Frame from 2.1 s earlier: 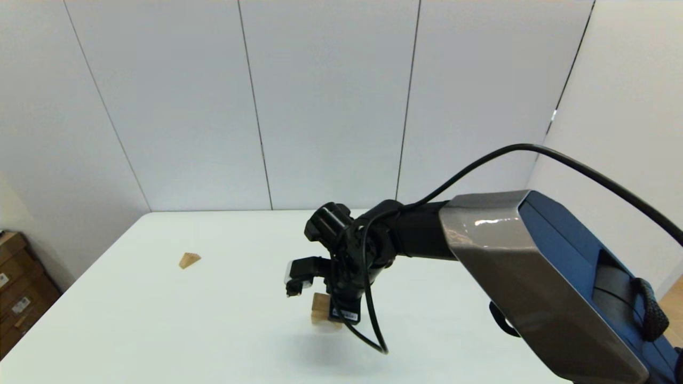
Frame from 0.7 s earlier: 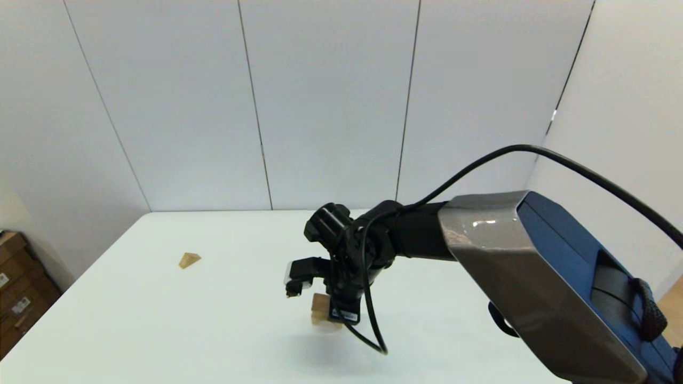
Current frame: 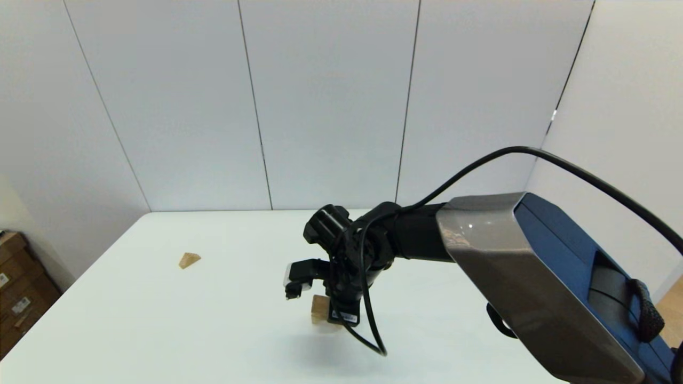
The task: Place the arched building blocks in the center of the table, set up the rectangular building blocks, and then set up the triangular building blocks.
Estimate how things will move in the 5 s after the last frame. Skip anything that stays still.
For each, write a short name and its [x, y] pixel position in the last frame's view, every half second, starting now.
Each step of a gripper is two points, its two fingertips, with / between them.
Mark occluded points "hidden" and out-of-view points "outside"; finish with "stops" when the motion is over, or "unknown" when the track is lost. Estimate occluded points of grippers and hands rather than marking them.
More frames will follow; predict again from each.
robot's right gripper: [333, 310]/[334, 299] [334, 311]/[335, 300] [334, 311]/[335, 300] [333, 320]/[336, 291] [332, 326]/[336, 284] [332, 321]/[339, 274] [361, 292]/[374, 240] [473, 276]/[488, 222] [592, 320]/[615, 256] [668, 383]/outside [674, 356]/outside

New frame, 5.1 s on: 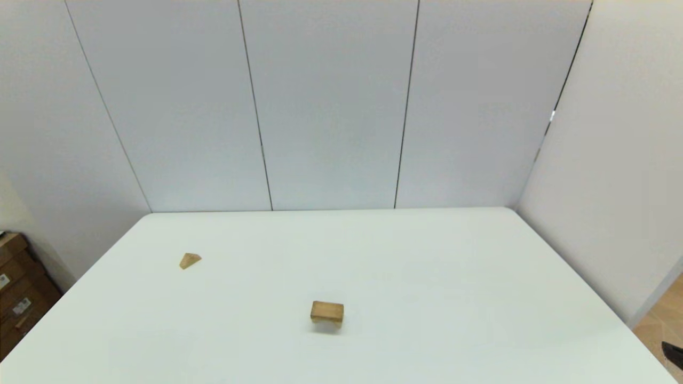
robot's right gripper: [672, 350]/outside [679, 346]/outside outside outside outside [677, 380]/outside outside outside outside outside outside

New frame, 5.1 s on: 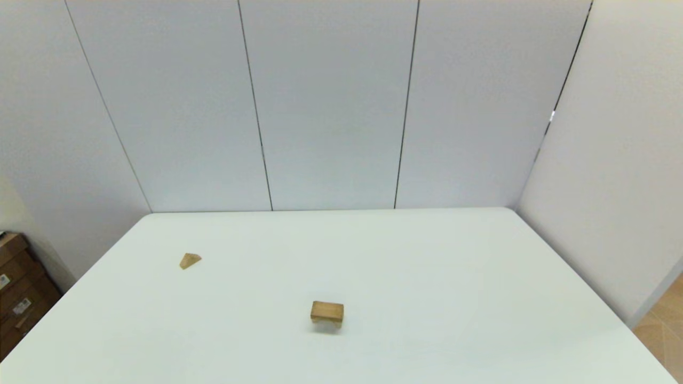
robot's left gripper: outside outside outside outside outside outside/[1, 368] outside/[81, 310] [53, 280]/[125, 281] [60, 276]/[126, 271] [80, 261]/[133, 265] [114, 253]/[151, 266]

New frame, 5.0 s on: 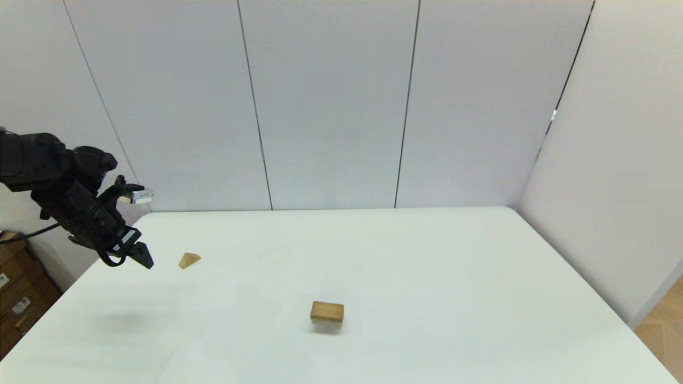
triangular wooden block: [189, 260] [189, 260] [189, 260] [189, 260] [189, 260] [189, 260] [189, 260] [188, 258] [188, 250] [219, 244] [280, 263]
robot's left gripper: [114, 253]/[151, 266] [143, 249]/[170, 266] [157, 257]/[179, 276] [167, 253]/[189, 273] [170, 250]/[193, 269] [172, 250]/[195, 268] [176, 254]/[192, 266] [184, 258]/[188, 261] [180, 251]/[184, 254] [207, 241]/[211, 246] [277, 259]/[279, 266]

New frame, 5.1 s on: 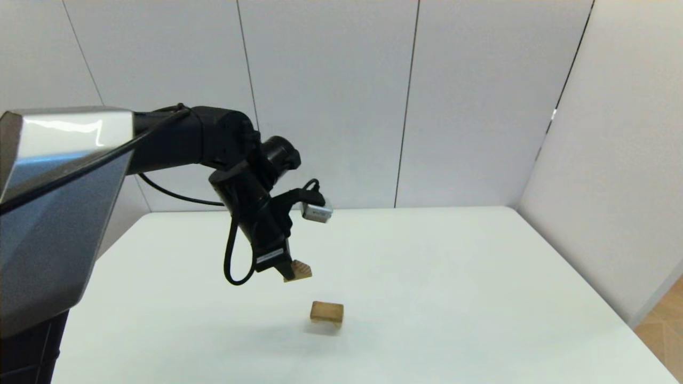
triangular wooden block: [297, 271] [321, 286] [323, 295] [324, 303] stops
robot's left gripper: [290, 268]/[291, 276] [316, 282]/[315, 290] [316, 293]/[316, 301] [317, 299]/[316, 307] stops

